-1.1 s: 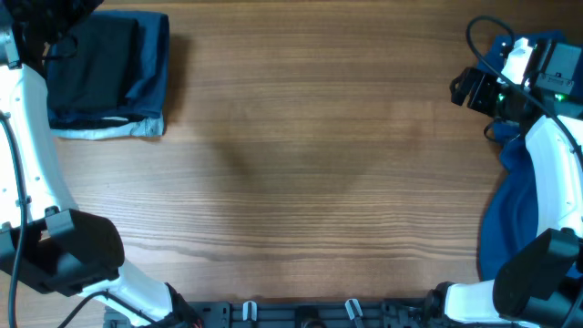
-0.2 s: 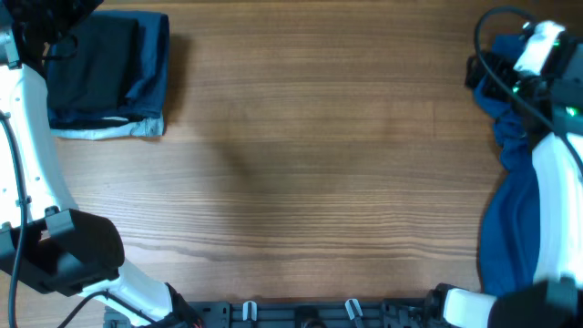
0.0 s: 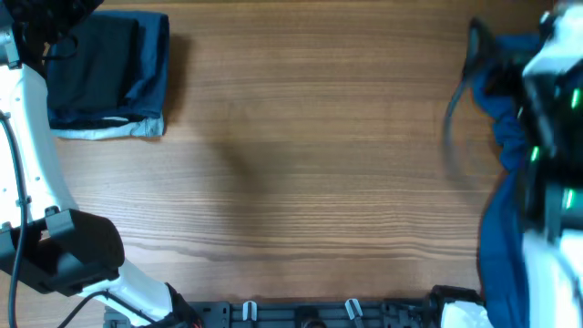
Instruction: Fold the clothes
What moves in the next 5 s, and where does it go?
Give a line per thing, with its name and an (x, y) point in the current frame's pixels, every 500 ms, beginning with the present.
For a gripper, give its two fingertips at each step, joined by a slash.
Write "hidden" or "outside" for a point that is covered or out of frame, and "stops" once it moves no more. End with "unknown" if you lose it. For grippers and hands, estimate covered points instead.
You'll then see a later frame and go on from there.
robot's left gripper: outside (74, 0)/outside (74, 0)/outside (74, 0)/outside (74, 0)/outside (81, 13)/outside (84, 74)/(146, 73) (154, 146)/(198, 150) (154, 165)/(195, 161) (146, 178)/(190, 170) (145, 174)/(195, 174)
robot's right gripper: (470, 25)/(538, 18) (425, 148)/(494, 128) (425, 162)/(479, 153) (409, 168)/(455, 166) stops

